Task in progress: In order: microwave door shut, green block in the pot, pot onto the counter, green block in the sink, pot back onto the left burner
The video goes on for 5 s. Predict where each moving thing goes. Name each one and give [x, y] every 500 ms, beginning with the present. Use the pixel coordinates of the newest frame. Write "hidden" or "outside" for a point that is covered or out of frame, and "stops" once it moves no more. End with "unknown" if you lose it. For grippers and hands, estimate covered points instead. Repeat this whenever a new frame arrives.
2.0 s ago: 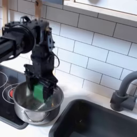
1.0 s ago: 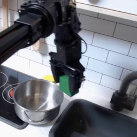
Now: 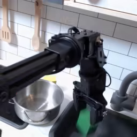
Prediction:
green block: [87, 124] [75, 134] [73, 136] stops
steel pot: [38, 101] [38, 101] [38, 101] [38, 101] [38, 101] [38, 101] [34, 101] [29, 98] [22, 95] [16, 91] [10, 87]
gripper: [89, 112] [84, 106] [70, 86] [48, 78] [40, 86] [34, 98] [29, 93] [22, 88] [14, 85] [14, 83] [9, 79]

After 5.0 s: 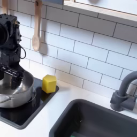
steel pot: [10, 87] [7, 84] [5, 82] [3, 81] stops
gripper: [9, 79] [3, 76] outside outside outside outside outside outside outside outside outside

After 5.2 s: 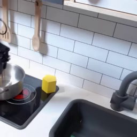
gripper: outside [17, 55] [40, 41] [48, 32] [58, 21] [65, 13] [71, 4] outside outside outside outside

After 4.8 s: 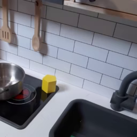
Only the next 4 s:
gripper: outside outside outside outside outside outside outside [72, 4] [41, 32]

